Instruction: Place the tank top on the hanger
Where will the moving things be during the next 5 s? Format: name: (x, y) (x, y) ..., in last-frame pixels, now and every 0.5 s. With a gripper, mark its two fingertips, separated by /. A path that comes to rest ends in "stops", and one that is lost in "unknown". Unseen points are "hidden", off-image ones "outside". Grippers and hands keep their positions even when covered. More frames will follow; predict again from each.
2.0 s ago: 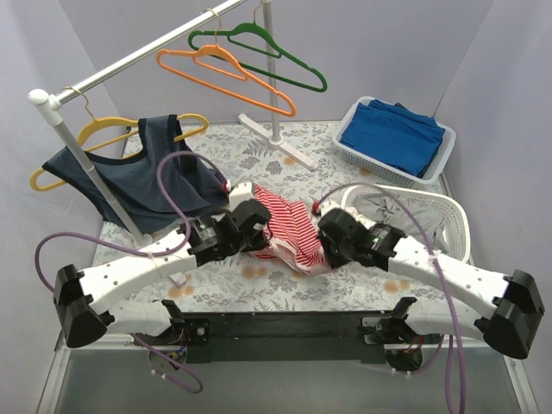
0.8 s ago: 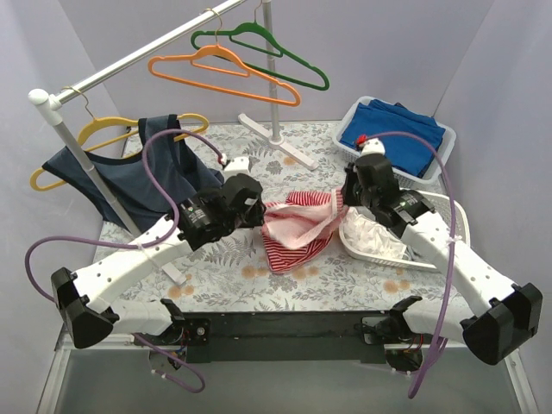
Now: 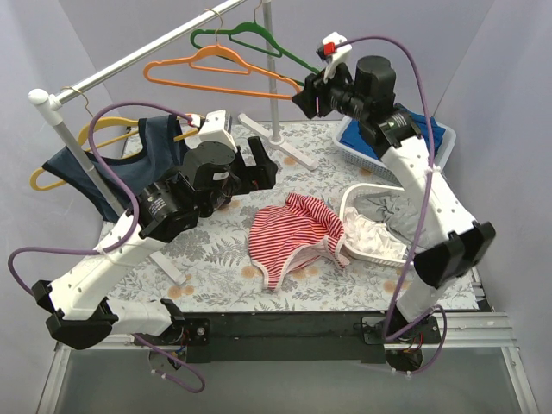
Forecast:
orange hanger: (222, 73) (221, 73) (220, 74) (220, 73) (221, 73) (223, 73) (223, 75) (218, 73) (222, 68) (232, 73) (271, 109)
robot's left gripper: (240, 171)/(276, 166) (236, 165)/(273, 161) (227, 161)/(265, 156) (210, 158)/(248, 149) (208, 159)/(247, 151) (210, 157)/(249, 150) (209, 155)/(248, 147) (207, 156)/(245, 148) (204, 160)/(243, 151) (203, 163)/(242, 154) (231, 204)/(264, 199)
robot's right gripper: (290, 99)/(306, 87) (279, 94)/(290, 81) (276, 110)/(284, 96) (274, 92)/(287, 65) (269, 92)/(281, 65) (268, 93)/(278, 68) (264, 102)/(269, 90) (263, 98)/(264, 96) (265, 87)/(267, 85) (280, 111)/(281, 109) (322, 168)/(324, 166)

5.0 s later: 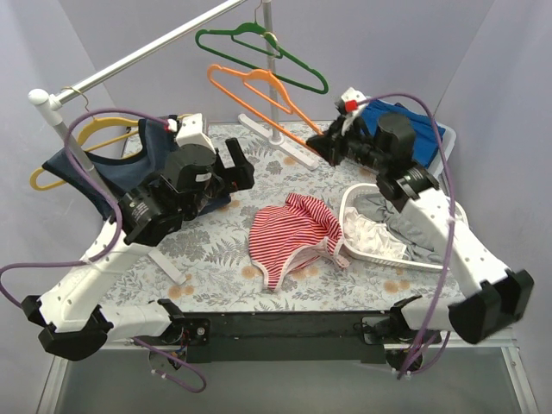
red and white striped tank top: (295, 237) (295, 237) (295, 237) (295, 237) (293, 231) (290, 228) stops
orange hanger: (268, 105) (316, 175) (330, 207) (337, 214) (332, 210) (326, 227) (314, 243) (309, 242) (304, 238) stops
robot's left gripper: (216, 174)/(253, 167) (244, 274)/(271, 274) (260, 285)/(281, 287) (267, 279)/(271, 279) (257, 220)/(258, 219) (256, 209)/(258, 208) (257, 208)/(259, 207) (249, 212)/(257, 209) (230, 220)/(250, 214) (237, 237)/(250, 234) (238, 228)/(251, 223)
robot's right gripper: (306, 141)/(308, 139) (346, 212)/(348, 210) (356, 242)/(358, 241) (362, 245)/(365, 244) (361, 238)/(363, 237) (361, 257)/(363, 256) (351, 271)/(353, 270) (346, 271)/(347, 270) (337, 268)/(339, 266) stops

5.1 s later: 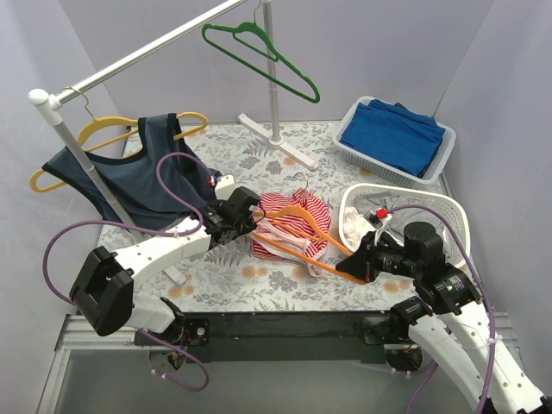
red and white striped tank top: (288, 228) (286, 229) (277, 234) (270, 240) (254, 249) stops
orange hanger: (301, 236) (297, 234) (289, 229) (293, 231) (283, 229) (271, 231) (261, 236) (254, 241) stops
robot's left gripper: (242, 224)/(249, 221) (247, 220)/(249, 219) (242, 212)/(244, 212) (251, 201)/(254, 201) (255, 208)/(257, 208) (232, 211)/(235, 211) (233, 213)/(235, 213) (223, 216)/(242, 216) (243, 200)/(264, 204) (255, 206)/(264, 208) (247, 205)/(249, 205)
robot's right gripper: (335, 266)/(336, 265) (331, 263)/(332, 262) (327, 259)/(328, 258) (334, 261)/(335, 259) (320, 258)/(321, 257) (310, 259)/(311, 258) (293, 266)/(293, 264) (292, 266)/(293, 264) (290, 268)/(291, 266) (290, 268)/(291, 267) (295, 260)/(307, 247)

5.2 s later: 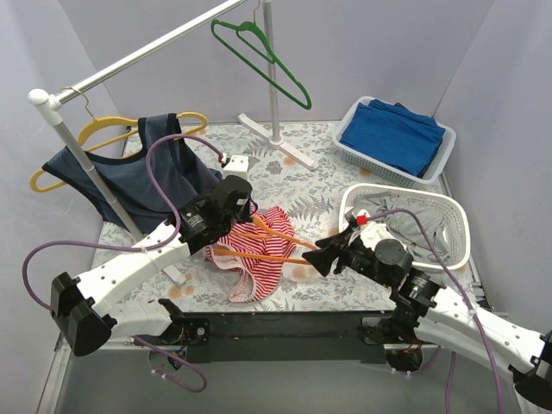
red and white striped tank top: (252, 251) (250, 250) (250, 250) (249, 249) (249, 249) (253, 247) (257, 245) (260, 244) stops
robot's right gripper: (301, 255)/(314, 243) (263, 296)/(279, 283) (248, 284)/(269, 275) (246, 291)/(262, 283) (273, 291)/(274, 290) (298, 270)/(299, 270) (314, 258)/(315, 258) (325, 253)/(327, 252) (327, 253)/(328, 252) (329, 250)/(331, 249) (320, 229)/(322, 229)

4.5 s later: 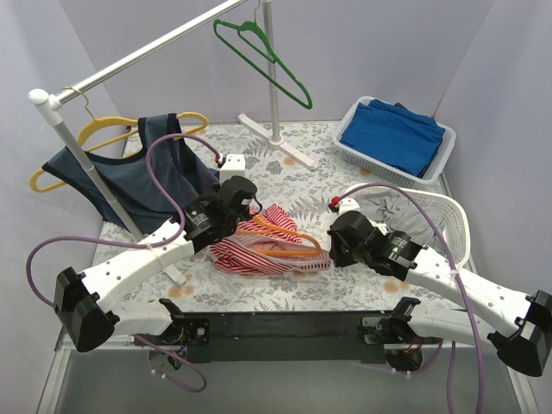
red and white striped tank top: (262, 244) (262, 241) (261, 238) (262, 236) (263, 236) (264, 236) (263, 237) (263, 238) (267, 236) (273, 231) (275, 230)
orange hanger: (252, 237) (255, 233) (259, 229) (266, 220) (276, 209) (277, 206) (276, 208) (278, 212) (287, 206) (301, 194) (303, 192)
robot's left gripper: (239, 201)/(241, 201) (238, 202)/(241, 202) (241, 202)/(244, 202) (250, 191)/(252, 191) (262, 161)/(265, 161) (272, 167)/(275, 168) (276, 158)/(279, 159) (274, 175)/(276, 176) (276, 170)/(278, 171) (271, 143)/(307, 154) (257, 142)/(297, 151)
robot's right gripper: (330, 254)/(331, 254) (325, 237)/(326, 236) (306, 217)/(308, 217) (287, 193)/(289, 192) (302, 186)/(322, 170) (308, 240)/(320, 216) (307, 235)/(319, 212) (310, 235)/(323, 209) (306, 228)/(311, 220) (325, 217)/(327, 214) (330, 210)/(333, 208)

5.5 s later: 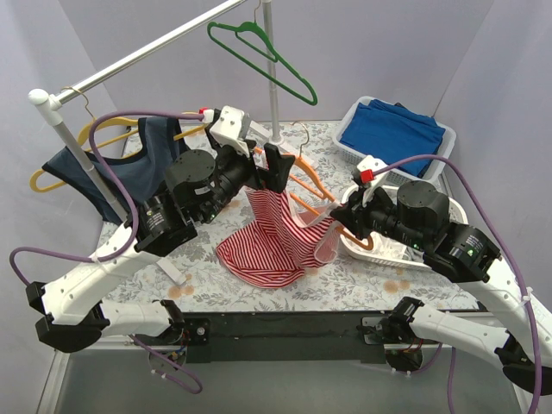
red and white striped tank top: (276, 229) (278, 227) (282, 219) (290, 199) (298, 182) (297, 191) (272, 162) (252, 139) (236, 141) (220, 145) (216, 146)
orange hanger: (305, 191) (309, 183) (311, 169) (310, 144) (302, 131) (285, 149) (256, 112) (235, 86) (215, 88) (195, 95) (185, 98)
robot's left gripper: (255, 142)/(294, 156) (266, 162)/(292, 168) (265, 145)/(267, 145) (253, 129)/(256, 129) (234, 120)/(264, 115) (213, 124)/(244, 119) (212, 118)/(243, 114) (239, 146)/(268, 152) (243, 188)/(266, 196) (239, 198)/(260, 206) (237, 200)/(259, 207)
robot's right gripper: (330, 212)/(333, 209) (332, 204)/(335, 202) (334, 197)/(337, 195) (340, 171)/(343, 169) (339, 153)/(342, 150) (306, 173)/(309, 170) (285, 120)/(288, 118) (265, 102)/(267, 100) (242, 107)/(244, 104) (226, 112)/(228, 110) (215, 115)/(217, 112)

